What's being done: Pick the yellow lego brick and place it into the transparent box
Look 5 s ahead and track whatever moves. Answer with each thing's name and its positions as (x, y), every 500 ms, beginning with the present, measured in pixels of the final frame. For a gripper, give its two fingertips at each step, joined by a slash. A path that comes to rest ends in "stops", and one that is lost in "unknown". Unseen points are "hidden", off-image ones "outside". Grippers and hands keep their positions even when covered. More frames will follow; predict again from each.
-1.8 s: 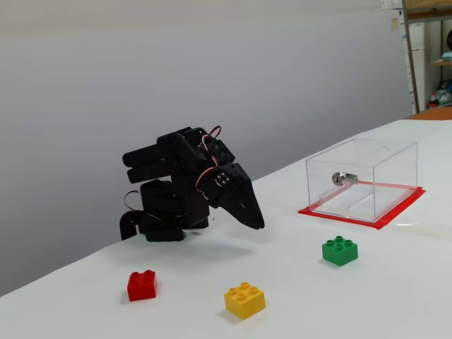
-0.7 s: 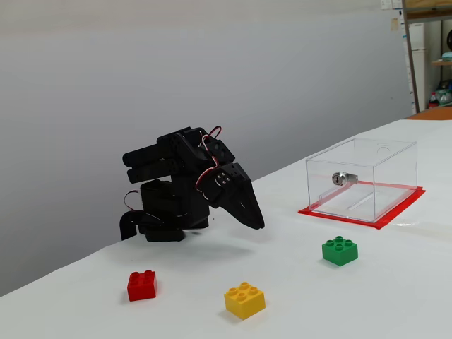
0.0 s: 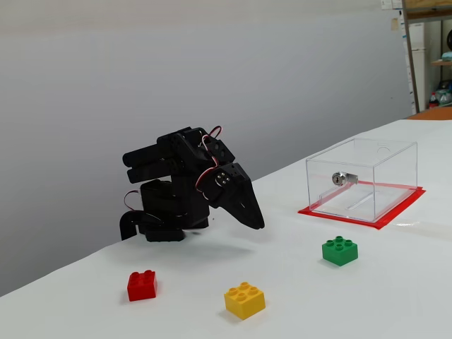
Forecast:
gripper: (257, 236)/(257, 236) (257, 236)/(257, 236) (257, 235)/(257, 236) (261, 214)/(261, 214) (264, 173)/(264, 173) (246, 169)/(245, 169) (228, 188)/(228, 188) (209, 232)/(209, 232) (207, 260)/(169, 269) (235, 266)/(193, 280) (245, 269)/(205, 286)

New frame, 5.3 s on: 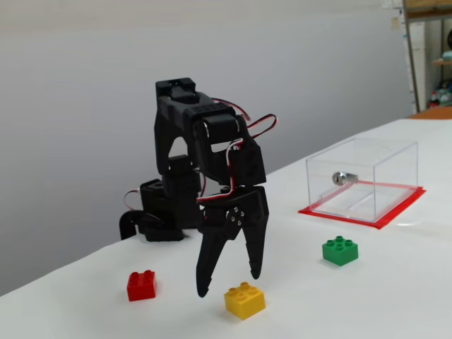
yellow lego brick: (244, 300) (244, 300) (244, 300) (246, 300) (251, 299) (255, 286) (275, 232) (299, 173) (324, 111) (339, 81) (345, 82)
gripper: (251, 282)/(215, 301) (253, 292)/(218, 313) (249, 296)/(214, 318) (250, 298)/(229, 311) (249, 298)/(236, 306) (255, 287)/(242, 295) (276, 239)/(264, 244) (304, 162)/(296, 163) (324, 111)/(320, 109) (336, 92)/(338, 89) (339, 97)/(345, 94)

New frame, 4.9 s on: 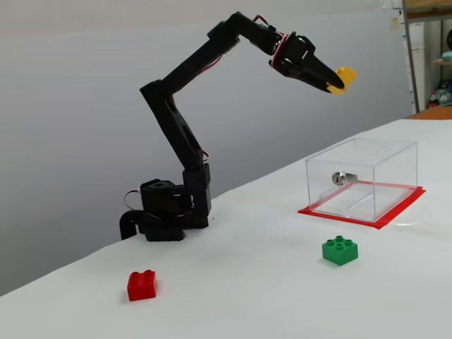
yellow lego brick: (341, 81) (359, 90) (360, 95) (362, 100) (362, 100) (382, 191) stops
gripper: (336, 91)/(342, 88) (353, 100)/(360, 97) (353, 104)/(361, 102) (354, 108)/(362, 106) (354, 108)/(362, 106) (354, 108)/(370, 104) (354, 108)/(370, 104) (360, 110)/(368, 108) (349, 107)/(351, 106) (315, 119)/(314, 119) (280, 166)/(280, 166)

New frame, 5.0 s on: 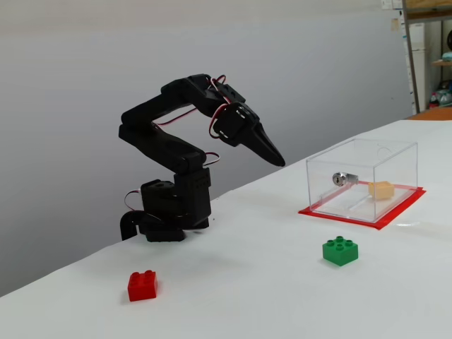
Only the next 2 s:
gripper: (280, 166)/(280, 166) (264, 209)/(263, 209) (260, 231)/(259, 232) (262, 234)/(262, 234) (262, 234)/(262, 234)

